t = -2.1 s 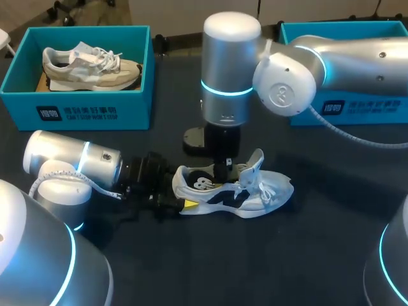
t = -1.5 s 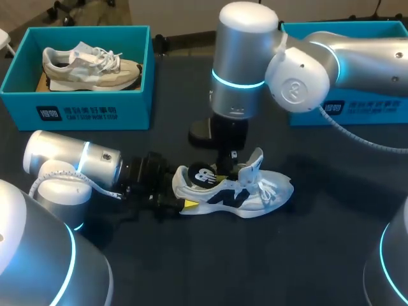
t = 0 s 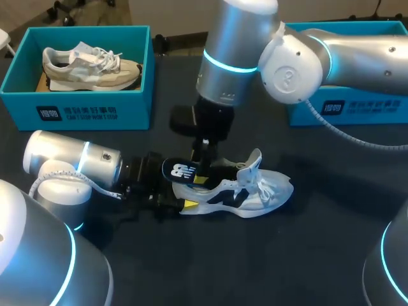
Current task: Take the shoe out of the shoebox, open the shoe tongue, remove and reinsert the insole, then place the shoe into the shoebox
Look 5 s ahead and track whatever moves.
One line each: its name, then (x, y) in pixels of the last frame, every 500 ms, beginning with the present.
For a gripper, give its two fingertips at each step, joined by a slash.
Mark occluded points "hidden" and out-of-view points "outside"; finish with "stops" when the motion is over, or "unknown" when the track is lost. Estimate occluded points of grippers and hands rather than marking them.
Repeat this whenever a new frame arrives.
black insole: (212, 177) (212, 177) (212, 177) (212, 177) (212, 177) (212, 177) (213, 178) (211, 173) (202, 162) (201, 137) (195, 112)
robot's right gripper: (198, 182)/(195, 164) (208, 173)/(202, 154) (209, 172)/(202, 158) (208, 176)/(200, 166) (205, 179)/(198, 171) (203, 179)/(198, 174) (199, 183)/(197, 179) (196, 177)/(196, 177) (187, 160)/(186, 159) (181, 128)/(181, 128) (176, 97)/(176, 96)

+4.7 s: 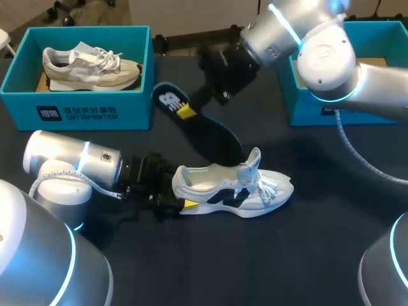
black insole: (201, 126) (191, 103) (191, 104) (193, 99) (201, 75) (209, 51) (224, 40) (244, 38) (263, 36) (271, 44) (275, 56)
robot's right gripper: (179, 115)/(179, 114) (176, 92)/(176, 92) (176, 93)/(176, 92) (177, 89)/(177, 89) (202, 62)/(202, 62) (206, 27)/(206, 27) (203, 19)/(202, 19) (213, 19)/(213, 19) (249, 8)/(249, 8) (267, 4)/(267, 4) (256, 31)/(256, 31)

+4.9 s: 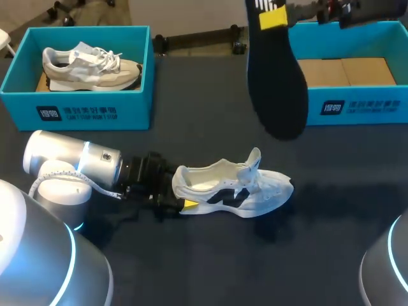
black insole: (275, 52) (274, 71) (272, 91) (271, 103) (269, 105) stops
robot's left gripper: (199, 181)/(197, 204) (199, 181)/(197, 204) (199, 181)/(197, 204) (199, 181)/(197, 204) (199, 181)/(197, 204) (197, 180)/(194, 207) (188, 175)/(185, 202) (187, 173)/(184, 201) (188, 171)/(183, 198) (188, 164)/(184, 192) (188, 165)/(185, 194)
robot's right gripper: (259, 25)/(259, 25) (255, 44)/(255, 44) (259, 61)/(259, 61) (254, 73)/(254, 73) stops

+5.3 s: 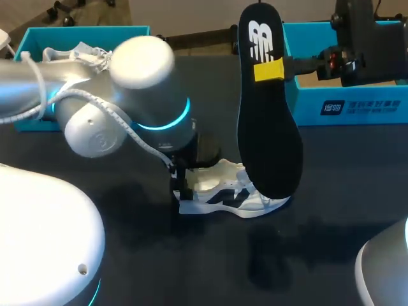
white sneaker with black logo: (233, 191) (233, 191) (233, 191) (233, 191) (233, 191) (233, 191) (233, 191) (232, 190) (229, 186) (218, 177) (216, 179)
robot's left gripper: (192, 166)/(191, 197) (194, 161)/(193, 192) (192, 159)/(192, 190) (201, 150)/(203, 179) (217, 150)/(218, 178) (224, 156)/(225, 183) (221, 163)/(221, 179) (223, 174)/(223, 181) (222, 172)/(222, 173) (217, 165)/(216, 166) (217, 166)/(216, 166)

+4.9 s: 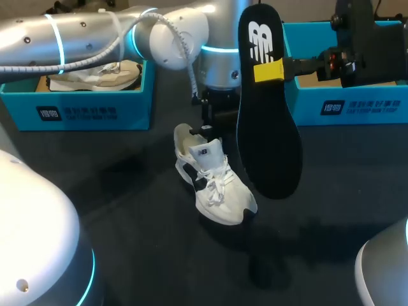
white sneaker with black logo: (215, 178) (219, 180) (222, 183) (223, 189) (224, 192) stops
black insole: (269, 106) (269, 106) (269, 106) (269, 106) (269, 106) (270, 104) (279, 97) (298, 89) (302, 92) (305, 95) (302, 90)
robot's left gripper: (216, 166)/(215, 166) (221, 167)/(219, 167) (228, 172)/(226, 172) (231, 178)/(230, 178) (236, 183)/(229, 182) (261, 163)/(229, 163) (264, 134)/(229, 140) (250, 111)/(213, 122) (233, 98)/(196, 115) (215, 91)/(179, 112) (210, 91)/(178, 115)
robot's right gripper: (254, 75)/(254, 76) (254, 75)/(254, 76) (254, 75)/(254, 76) (254, 75)/(254, 76) (254, 75)/(254, 76) (254, 75)/(254, 76) (266, 57)/(266, 57) (302, 54)/(301, 55) (308, 54)/(308, 55) (296, 59)/(296, 60) (295, 56)/(295, 57)

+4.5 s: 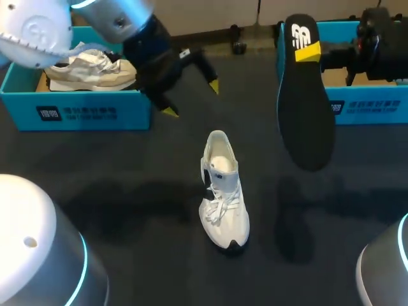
black insole: (305, 96) (302, 89) (298, 83) (287, 78) (269, 74) (254, 75) (247, 77) (247, 76) (238, 76) (226, 78) (219, 83)
robot's left gripper: (214, 91)/(179, 112) (210, 91)/(178, 115) (211, 66)/(187, 95) (207, 62)/(193, 94) (218, 63)/(213, 94) (231, 63)/(230, 94) (247, 67)/(245, 86) (251, 77)/(250, 79) (241, 75)/(241, 78) (230, 81)/(230, 83) (223, 84)/(223, 87)
robot's right gripper: (295, 58)/(295, 59) (295, 57)/(295, 57) (294, 47)/(294, 48) (277, 43)/(277, 44) (257, 42)/(257, 43) (240, 43)/(240, 44) (234, 46)/(234, 47) (234, 43)/(234, 52) (249, 35)/(250, 69) (267, 44)/(268, 77) (287, 57)/(285, 88)

